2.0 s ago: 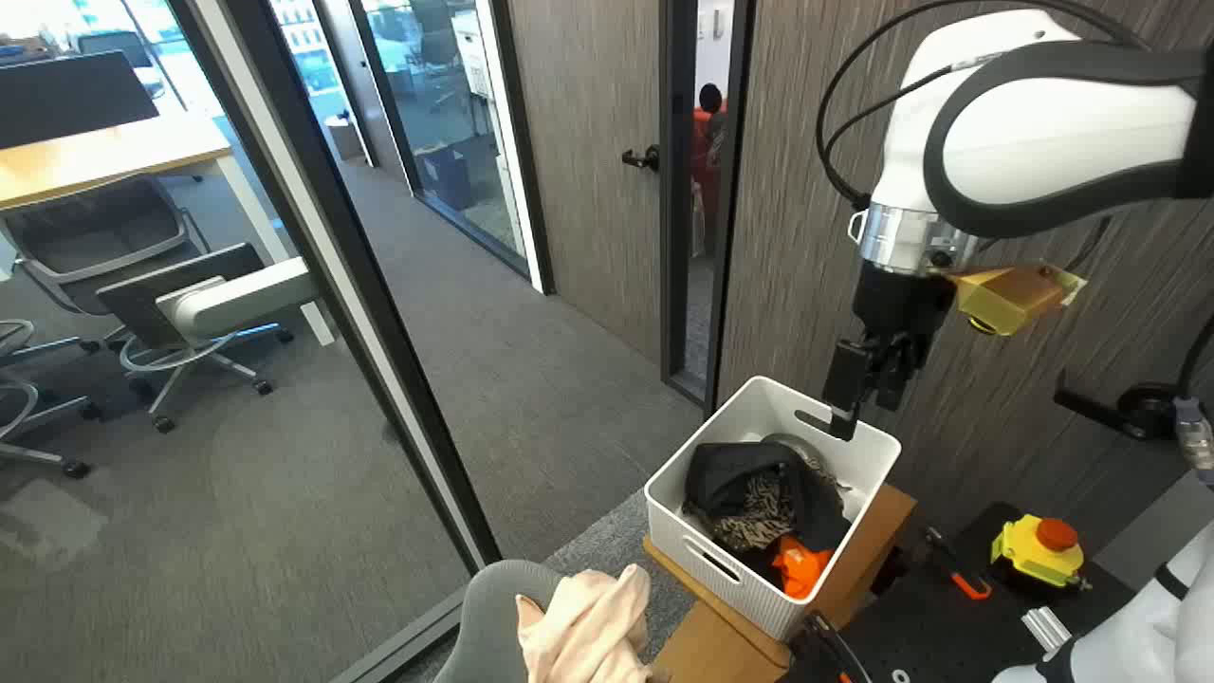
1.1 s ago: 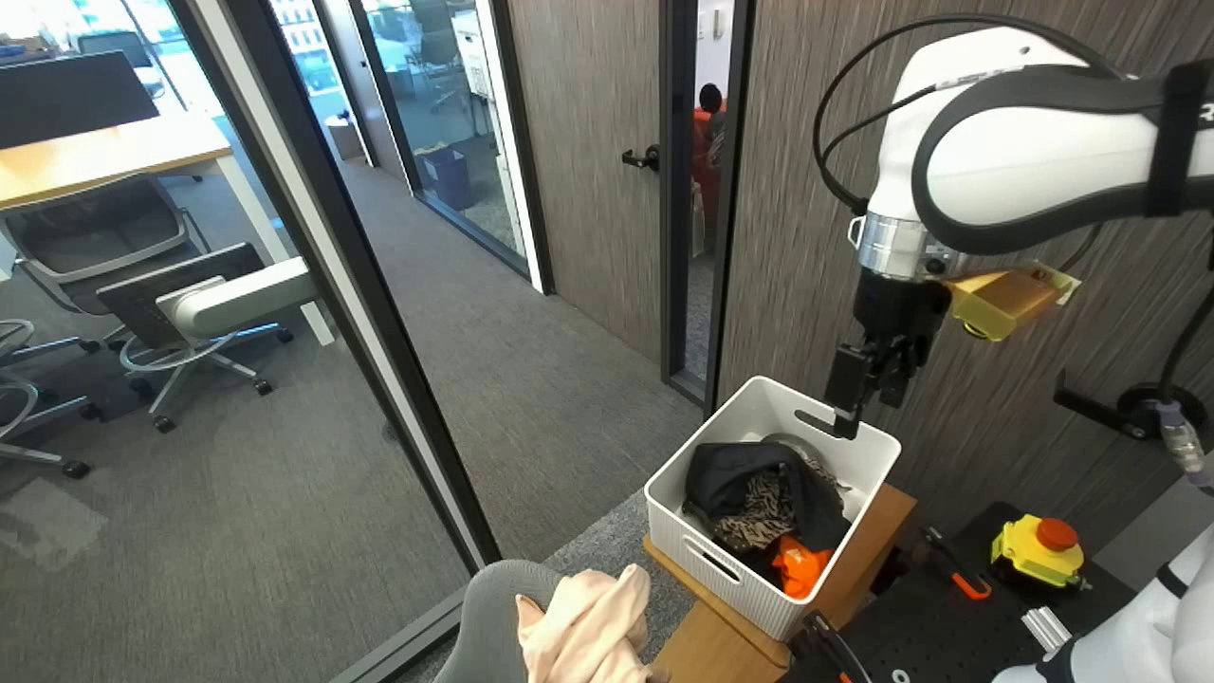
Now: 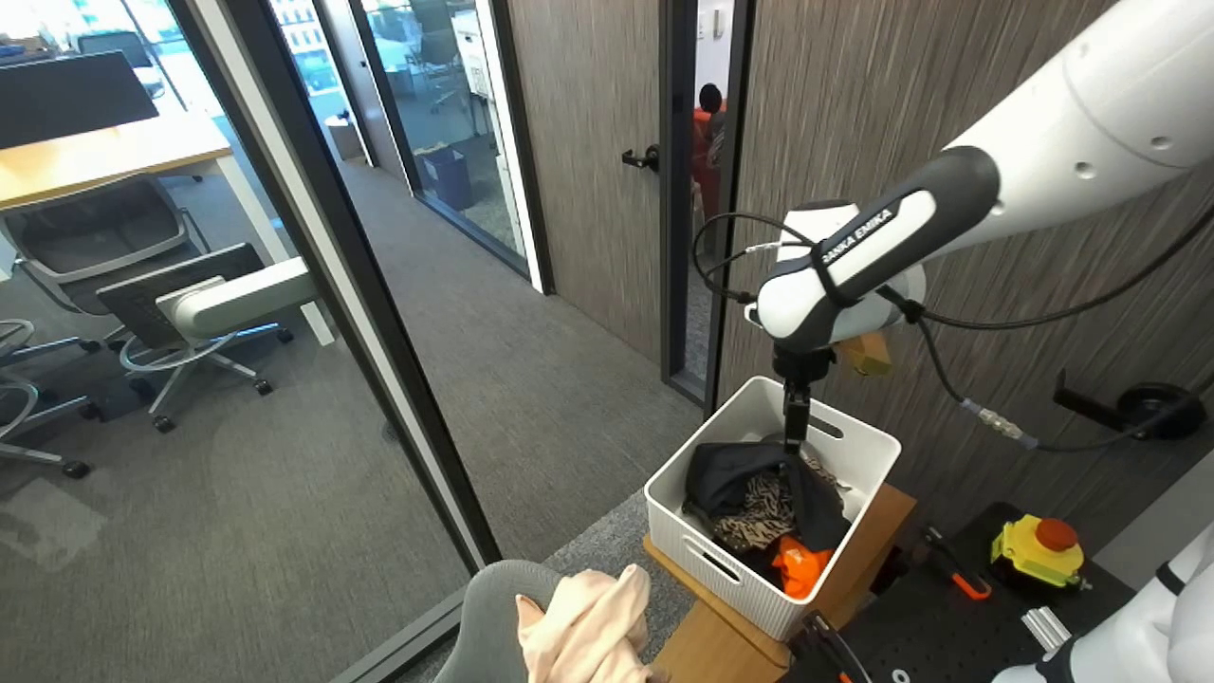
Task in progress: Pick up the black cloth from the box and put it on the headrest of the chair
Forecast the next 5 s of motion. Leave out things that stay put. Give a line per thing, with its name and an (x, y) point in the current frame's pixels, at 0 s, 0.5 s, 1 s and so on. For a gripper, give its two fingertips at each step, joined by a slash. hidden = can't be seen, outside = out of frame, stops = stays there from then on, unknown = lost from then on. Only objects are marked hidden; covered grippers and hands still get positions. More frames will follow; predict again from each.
gripper: (792, 416)/(793, 450) (751, 438)/(753, 470) (745, 448)/(741, 479) (740, 442)/(735, 475) (737, 456)/(732, 490) (743, 466)/(739, 500) (744, 467)/(741, 500) (744, 466)/(741, 499) (744, 466)/(741, 499) (745, 473)/(743, 496) (745, 483)/(744, 489)

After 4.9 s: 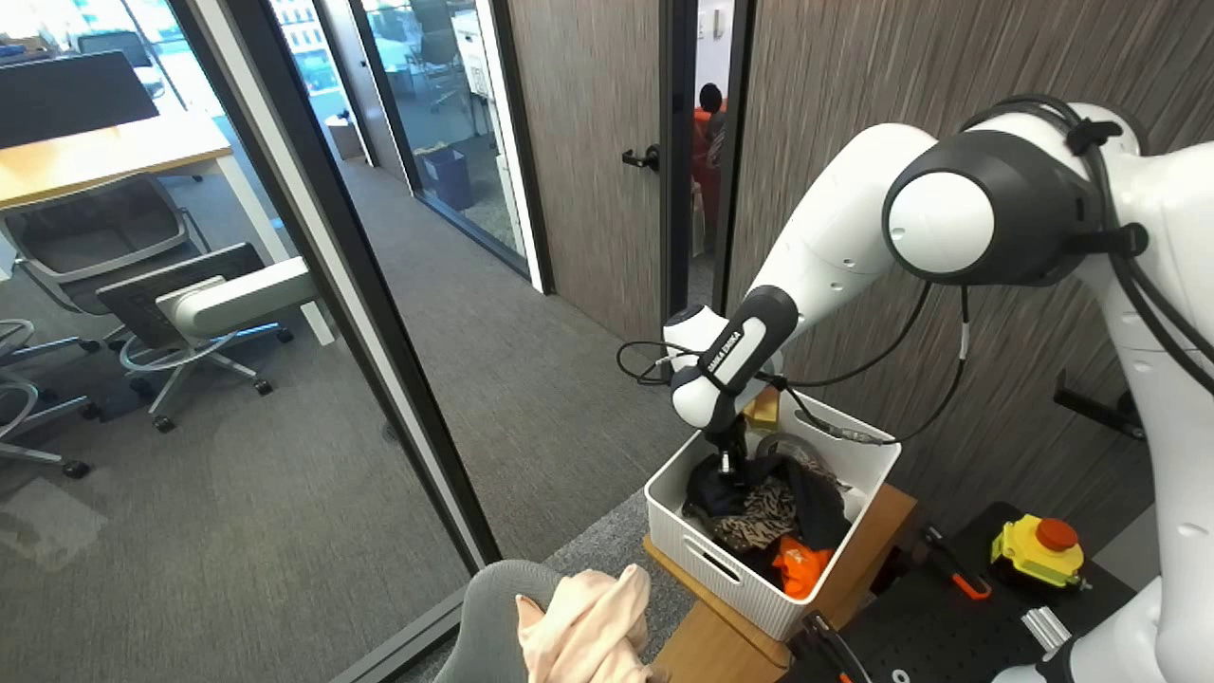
black cloth: (763, 493) (762, 493) (753, 493) (728, 477) (680, 454) (610, 427) (573, 419) (566, 456) (556, 506) (542, 552) (531, 584)
gripper: (745, 483)/(744, 490) (743, 484)/(742, 490) (717, 482)/(717, 487) (703, 463)/(704, 468) (672, 437)/(675, 443) (613, 408)/(618, 414) (579, 384)/(585, 390) (574, 431)/(581, 435) (559, 481)/(565, 484) (552, 528)/(559, 531) (539, 563)/(546, 566)

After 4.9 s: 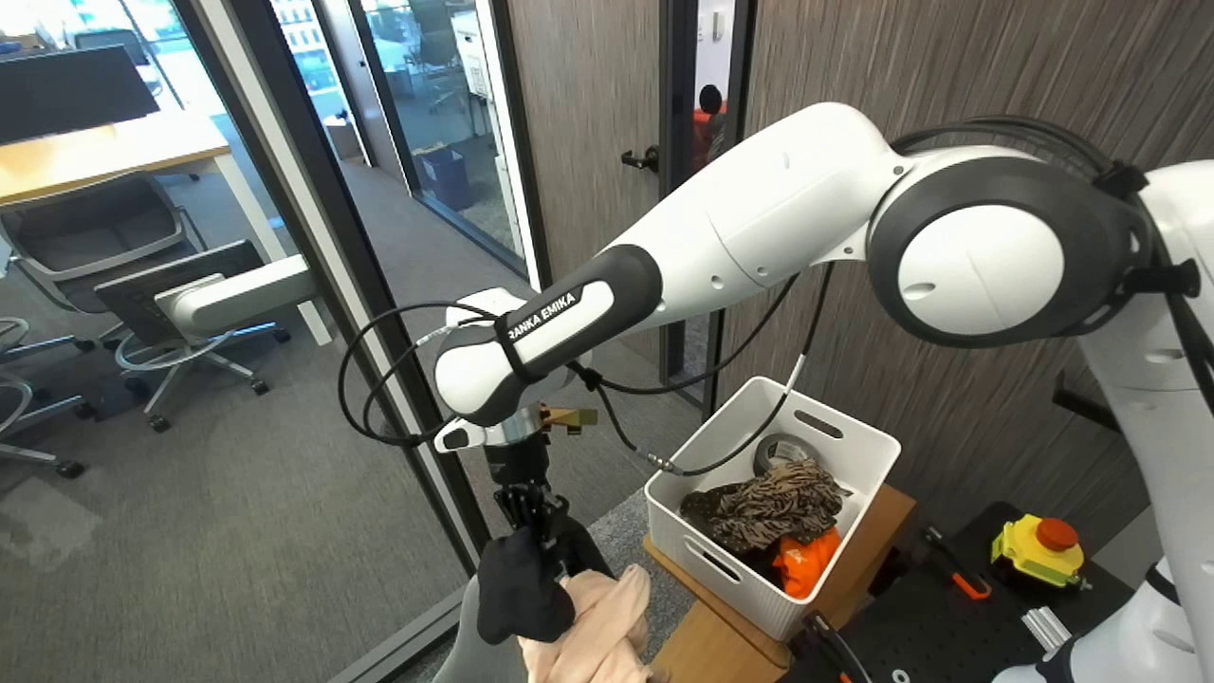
black cloth: (533, 582) (525, 590) (517, 597) (518, 610) (527, 623) stops
gripper: (543, 556)/(550, 559) (531, 577)/(537, 580) (527, 579)/(533, 582) (526, 578)/(536, 582) (519, 566)/(547, 579) (545, 538)/(570, 556) (605, 480)/(616, 506) (679, 445)/(676, 481) (754, 425)/(734, 465) (844, 418)/(803, 459) (960, 395)/(899, 434)

